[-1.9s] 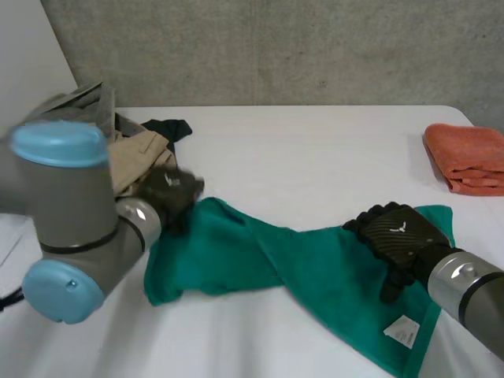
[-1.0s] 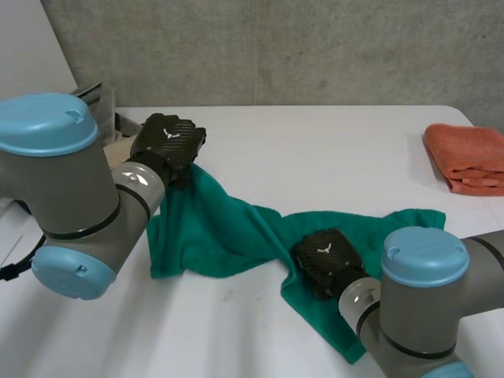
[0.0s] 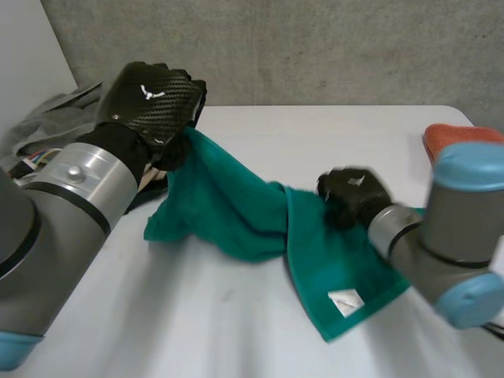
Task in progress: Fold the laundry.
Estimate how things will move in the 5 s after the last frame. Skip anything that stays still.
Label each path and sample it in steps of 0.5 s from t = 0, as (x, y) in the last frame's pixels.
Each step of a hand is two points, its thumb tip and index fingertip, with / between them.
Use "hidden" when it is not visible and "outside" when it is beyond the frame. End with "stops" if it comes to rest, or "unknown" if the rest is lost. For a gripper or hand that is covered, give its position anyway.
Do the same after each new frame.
green towel: (287, 232) (305, 197) (297, 229) (295, 223) (306, 224) (331, 236) (287, 220) (282, 211) (305, 187) (322, 168) (316, 175)
left robot hand: (180, 161)/(195, 128) (182, 186)/(197, 152) (191, 204)/(208, 171) (190, 190)/(205, 157) (180, 195)/(194, 166) (168, 214)/(184, 191) (165, 170)/(180, 143) (161, 151)/(175, 124) (169, 124)/(181, 98) (174, 110)/(185, 86) (168, 152)/(178, 127)
right robot hand: (332, 220)/(320, 194) (389, 145)/(374, 116) (379, 212)/(357, 150) (364, 260)/(347, 220) (387, 201)/(374, 178) (418, 145)/(409, 127) (410, 223)/(387, 159) (424, 261)/(405, 236) (442, 189)/(424, 164) (454, 142)/(437, 114) (439, 198)/(419, 155)

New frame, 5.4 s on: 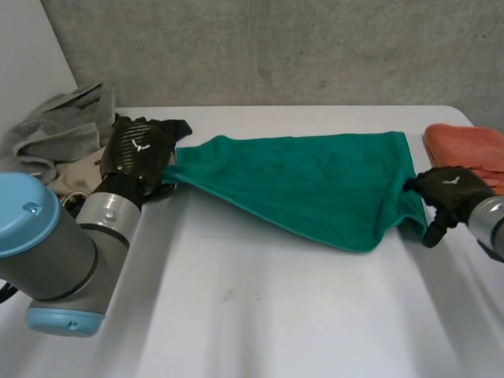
green towel: (311, 181) (310, 180) (309, 166) (309, 105) (309, 43) (291, 135) (315, 254) (312, 216) (312, 215) (326, 222) (337, 226)
left robot hand: (164, 186)/(172, 160) (160, 177)/(170, 152) (157, 170)/(168, 145) outside outside (159, 146)/(167, 128) (132, 308)/(147, 283) (170, 196)/(177, 178) (182, 189)/(197, 141) (184, 204)/(207, 131) (176, 200)/(199, 123)
right robot hand: (428, 243)/(405, 188) (423, 228)/(407, 195) (419, 216)/(409, 200) outside outside (425, 154)/(413, 135) (490, 282)/(474, 268) (444, 201)/(431, 182) (454, 226)/(434, 183) (468, 258)/(448, 211) outside

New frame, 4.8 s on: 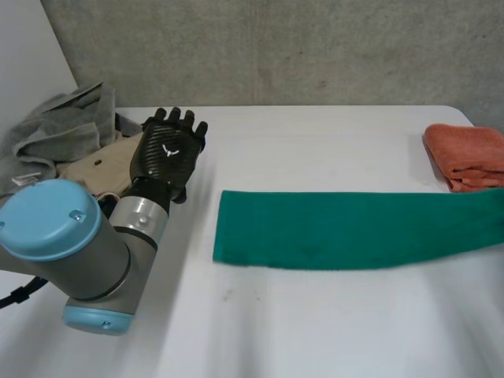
green towel: (365, 227) (296, 226) (293, 229) (298, 233) (276, 239) (275, 239) (274, 239) (272, 239) (312, 168) (399, 152) (479, 150)
left robot hand: (180, 200)/(203, 124) (169, 200)/(193, 121) (194, 187)/(218, 109) (194, 190)/(219, 109) (215, 189)/(237, 106) (228, 198)/(254, 117) (241, 207)/(271, 128) (254, 217)/(288, 139) (254, 207)/(291, 126) (261, 204)/(299, 120) (269, 203)/(307, 118)
right robot hand: outside (232, 225)/(217, 205) (337, 256)/(298, 196) (320, 211)/(302, 187) (298, 235)/(260, 160) (300, 250)/(264, 180) (303, 266)/(269, 201) (306, 281)/(273, 221) (330, 174)/(310, 137) outside outside

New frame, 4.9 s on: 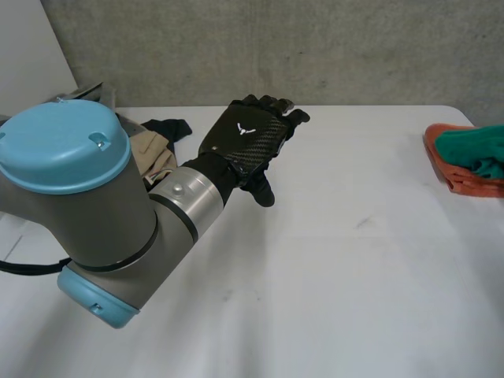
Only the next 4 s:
grey towel: (59, 140) (59, 140) (59, 140) (59, 140) (59, 140) (61, 136) (68, 124) (74, 113) (180, 191)
beige garment: (117, 165) (117, 165) (117, 165) (117, 165) (117, 165) (115, 165) (112, 163) (109, 161) (100, 154)
left robot hand: (269, 203)/(307, 118) (269, 203)/(308, 117) (267, 206)/(305, 123) (265, 213)/(302, 132) (267, 208)/(305, 123) (246, 173)/(281, 90) (187, 127)/(210, 71) (127, 82)/(140, 53) (264, 183)/(296, 112)
right robot hand: outside outside outside outside (501, 166)/(499, 120) outside outside (404, 218)/(374, 143) (408, 218)/(382, 142)

